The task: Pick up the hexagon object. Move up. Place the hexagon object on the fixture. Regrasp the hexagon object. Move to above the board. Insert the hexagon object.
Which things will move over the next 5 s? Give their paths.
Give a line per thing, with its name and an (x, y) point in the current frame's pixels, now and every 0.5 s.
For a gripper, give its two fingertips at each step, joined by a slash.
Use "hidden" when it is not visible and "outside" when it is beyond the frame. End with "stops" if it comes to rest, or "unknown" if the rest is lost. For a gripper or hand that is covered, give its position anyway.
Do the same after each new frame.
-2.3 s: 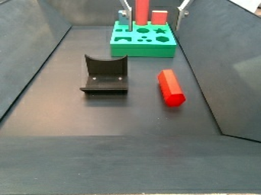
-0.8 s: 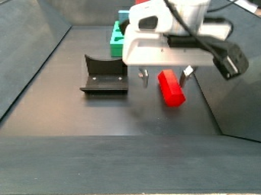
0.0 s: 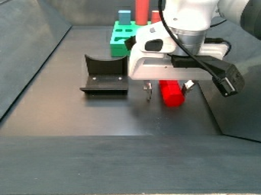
red hexagonal prism: (171, 88) (167, 86) (167, 86) (168, 79) (171, 66) (175, 44) (175, 24) (162, 12) (145, 11) (129, 13) (116, 18)
gripper: (150, 97)/(179, 97) (159, 96)/(172, 96) (159, 96)/(172, 96) (160, 90)/(173, 90) (162, 77)/(177, 77) (165, 58)/(181, 59) (171, 34)/(188, 35) (151, 25)/(169, 26) (132, 20)/(151, 22) (115, 18)/(134, 20) (104, 26)/(121, 26)

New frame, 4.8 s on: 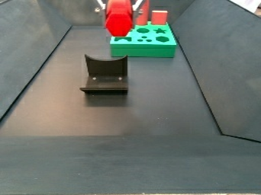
red hexagonal prism: (119, 14) (112, 24) (104, 33) (106, 56) (106, 66) stops
gripper: (110, 26)/(127, 26) (97, 26)/(114, 25) (97, 42)/(113, 41) (99, 66)/(113, 65) (98, 77)/(111, 77) (89, 75)/(118, 74) (85, 56)/(117, 55) (82, 34)/(116, 33) (86, 5)/(120, 2) (85, 8)/(119, 4) (85, 9)/(120, 6)

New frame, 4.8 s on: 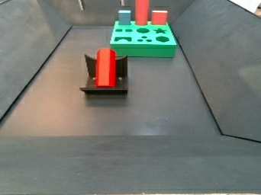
red hexagonal prism: (106, 68) (106, 68) (106, 68) (106, 68) (106, 68) (106, 68) (106, 68) (106, 68) (107, 68) (100, 47) (95, 21)
gripper: (85, 9)/(120, 5) (85, 8)/(121, 6) (85, 6)/(122, 5) (85, 5)/(122, 3) (86, 10)/(123, 8) (91, 36)/(124, 34) (92, 56)/(123, 54) (93, 66)/(122, 64) (100, 65)/(114, 64) (95, 46)/(110, 46) (89, 19)/(106, 20)

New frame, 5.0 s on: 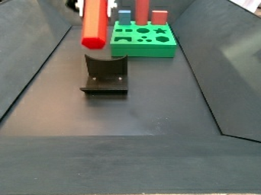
red hexagonal prism: (95, 21) (93, 1) hidden hidden hidden hidden hidden hidden hidden (153, 0) (155, 9)
gripper: (89, 19)/(106, 20) outside outside outside outside outside outside outside outside outside (149, 4)/(160, 5)

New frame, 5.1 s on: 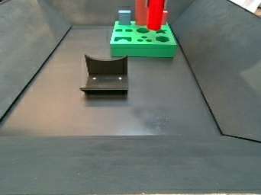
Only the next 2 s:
red hexagonal prism: (156, 11) (161, 19) (163, 24) (165, 25) (164, 28)
gripper: (150, 6)/(161, 7) (155, 14)/(166, 16) (157, 18)/(168, 20) (160, 19)/(170, 21) (160, 19)/(170, 21)

